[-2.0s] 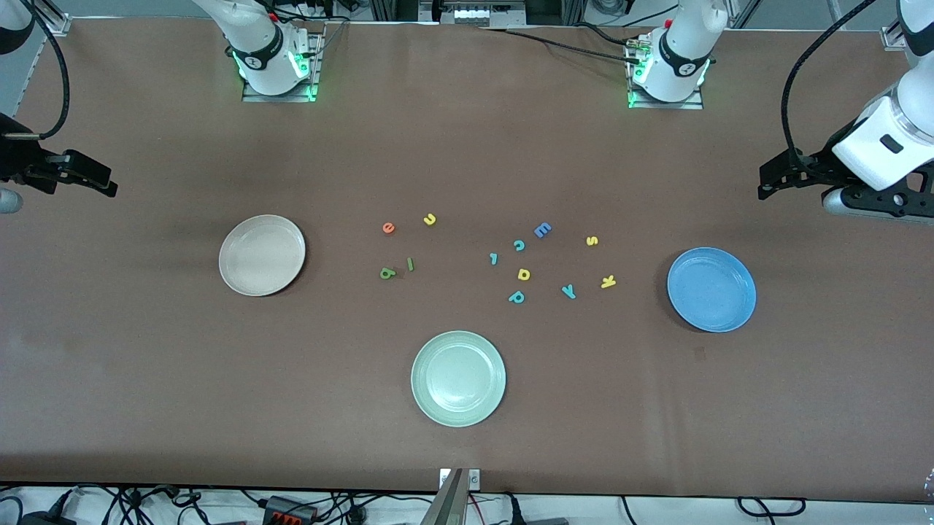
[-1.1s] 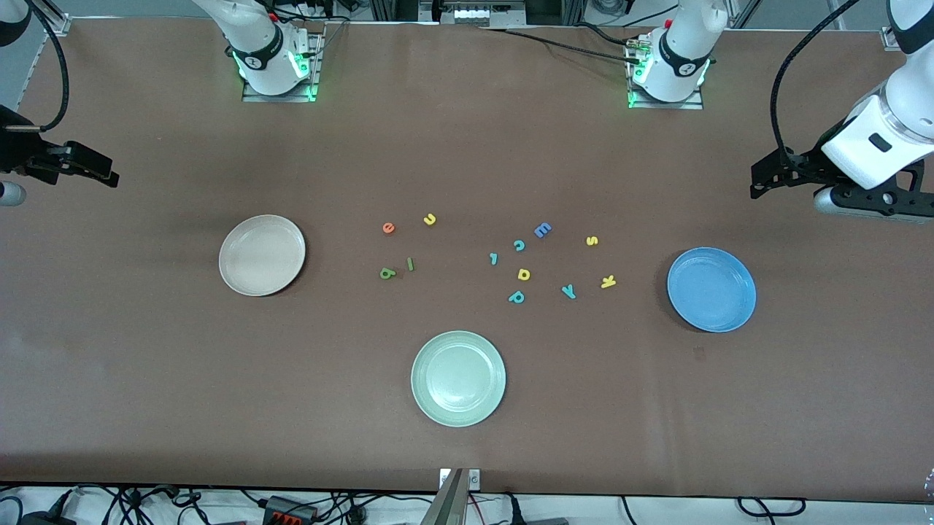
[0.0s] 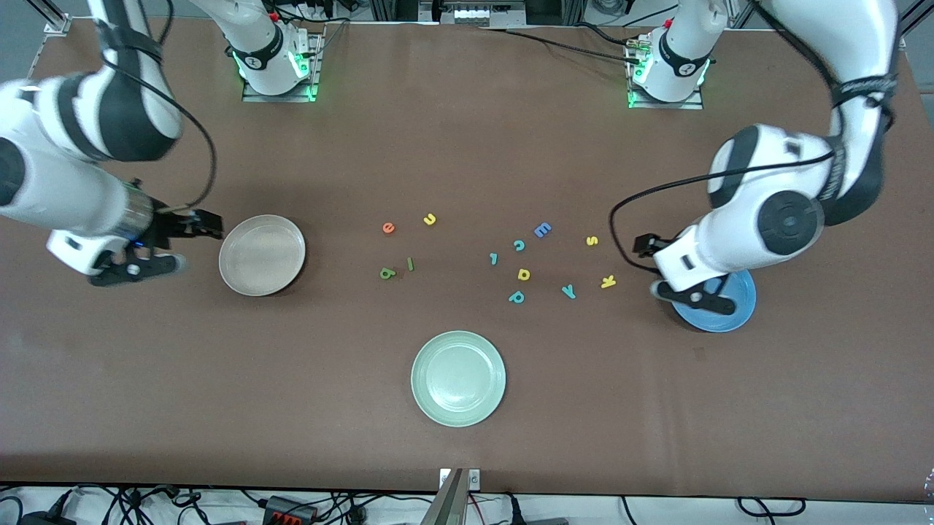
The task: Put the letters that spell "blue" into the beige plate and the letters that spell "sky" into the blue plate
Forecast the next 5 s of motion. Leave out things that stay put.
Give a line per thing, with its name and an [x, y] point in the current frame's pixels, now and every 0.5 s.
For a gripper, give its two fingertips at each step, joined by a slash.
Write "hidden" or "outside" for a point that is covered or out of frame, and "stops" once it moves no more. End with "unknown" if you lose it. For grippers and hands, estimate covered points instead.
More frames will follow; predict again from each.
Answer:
robot's left gripper: [641, 254]/[686, 266] [612, 267]/[648, 291] [607, 261]/[625, 297] [601, 260]/[610, 293] [601, 268]/[607, 292] [605, 273]/[610, 292] [614, 282]/[617, 291] [690, 271]/[695, 281] [706, 275]/[713, 282] [690, 269]/[717, 288] [640, 272]/[679, 279]
robot's right gripper: [171, 245]/[219, 235] [276, 255]/[318, 246] [330, 261]/[369, 251] [363, 267]/[396, 256] [369, 278]/[397, 272] [371, 278]/[398, 276] [370, 272]/[396, 273] [373, 271]/[396, 272] [378, 271]/[393, 272] [375, 271]/[390, 272] [308, 254]/[324, 255]

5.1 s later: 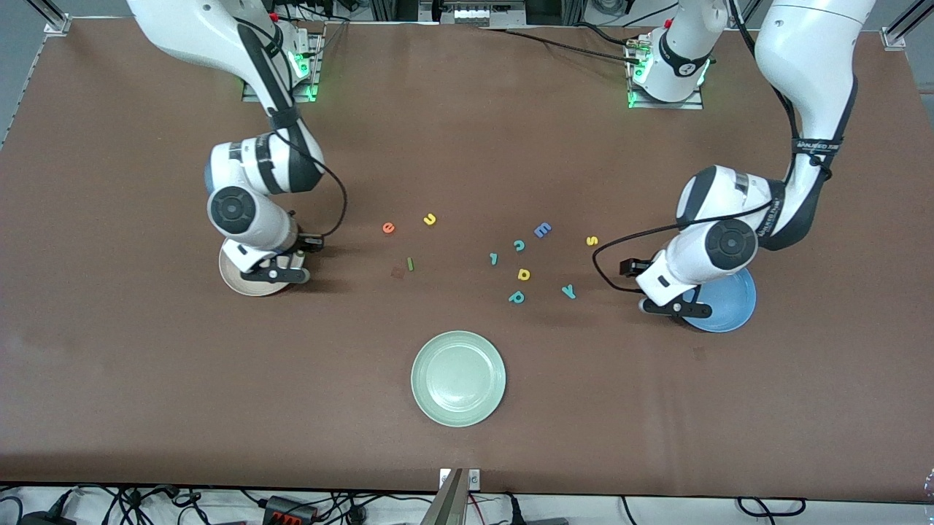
teal letter y: [569, 292] hidden hidden hidden hidden hidden hidden hidden hidden hidden [687, 290]
robot's left gripper: [630, 273]/[670, 277] [574, 289]/[612, 283] [556, 297]/[592, 292] [558, 293]/[581, 290] [560, 292]/[578, 289] [568, 290]/[578, 289] [633, 293]/[645, 291] [697, 288]/[708, 286] [667, 283]/[703, 281] [602, 251]/[643, 250] [580, 240]/[616, 239]
robot's right gripper: [296, 249]/[311, 250] [265, 242]/[281, 242] [255, 256]/[292, 256] [333, 270]/[372, 263] [384, 264]/[416, 254] [396, 261]/[418, 255] [402, 263]/[416, 259] [406, 263]/[410, 262] [365, 271]/[369, 270] [293, 250]/[297, 250] [273, 238]/[281, 237]

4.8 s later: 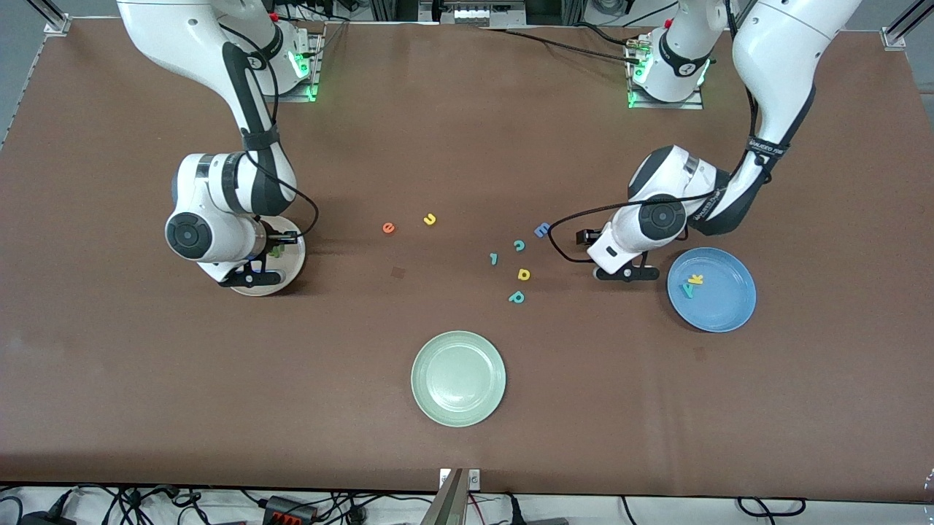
robot's left gripper: [586, 241]/[624, 240] [579, 238]/[613, 238] [587, 242]/[604, 242] [591, 244]/[602, 244] [639, 253]/[652, 254] [711, 270]/[724, 272] [703, 277]/[733, 284] [711, 273]/[759, 286] [693, 242]/[747, 255] [747, 201]/[805, 207] [791, 214]/[848, 214]
robot's right gripper: [279, 240]/[283, 240] [270, 237]/[286, 236] [316, 240]/[353, 233] [358, 239]/[394, 231] [370, 235]/[406, 231] [372, 229]/[403, 228] [381, 230]/[396, 229] [363, 240]/[375, 239] [256, 254]/[268, 252] [238, 257]/[251, 255] [240, 268]/[275, 260]

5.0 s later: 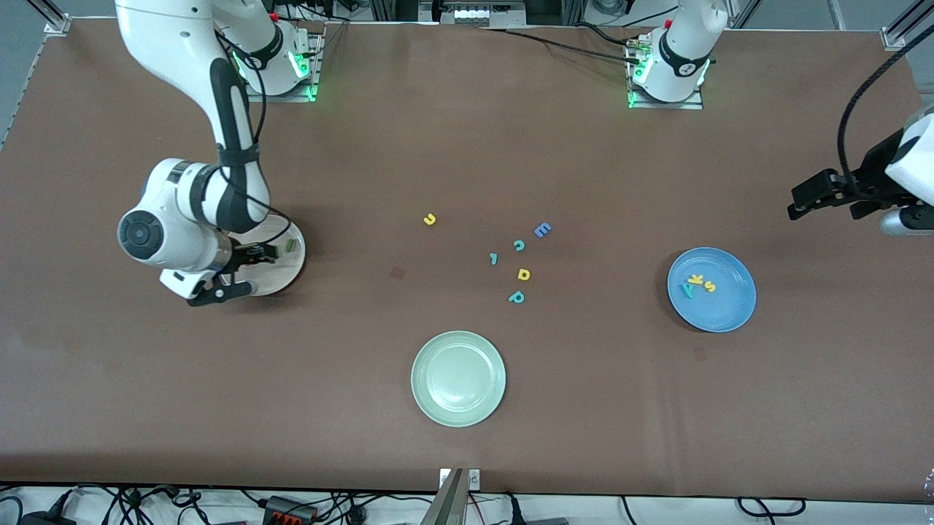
yellow letter u: [429, 219] [429, 219] hidden hidden hidden hidden hidden hidden hidden hidden [260, 249]
robot's left gripper: [793, 213]/[851, 213] [776, 198]/[834, 199] [778, 192]/[835, 193] [782, 192]/[840, 193] [780, 189]/[837, 190] [780, 182]/[838, 184] [785, 176]/[844, 177] [794, 174]/[853, 175] [791, 178]/[850, 179] [795, 182]/[857, 182] [796, 181]/[857, 182]
robot's right gripper: [236, 267]/[268, 260] [325, 263]/[360, 244] [396, 239]/[425, 215] [409, 231]/[435, 207] [418, 226]/[438, 208] [419, 227]/[435, 213] [422, 226]/[431, 218] [400, 246]/[409, 240] [294, 260]/[305, 256] [243, 247]/[253, 244] [239, 250]/[264, 241]

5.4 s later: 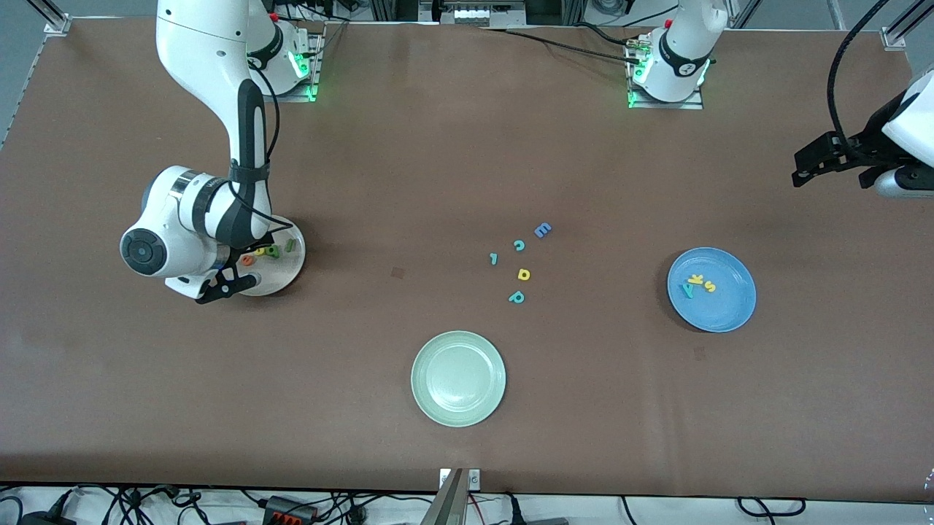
robot's right gripper: [230, 255]/[266, 243] [228, 272]/[266, 258] [228, 267]/[268, 258] [174, 250]/[219, 247] [58, 229]/[114, 231] [19, 213]/[77, 215] [26, 214]/[85, 216] [42, 189]/[98, 192] [45, 182]/[101, 185] stops

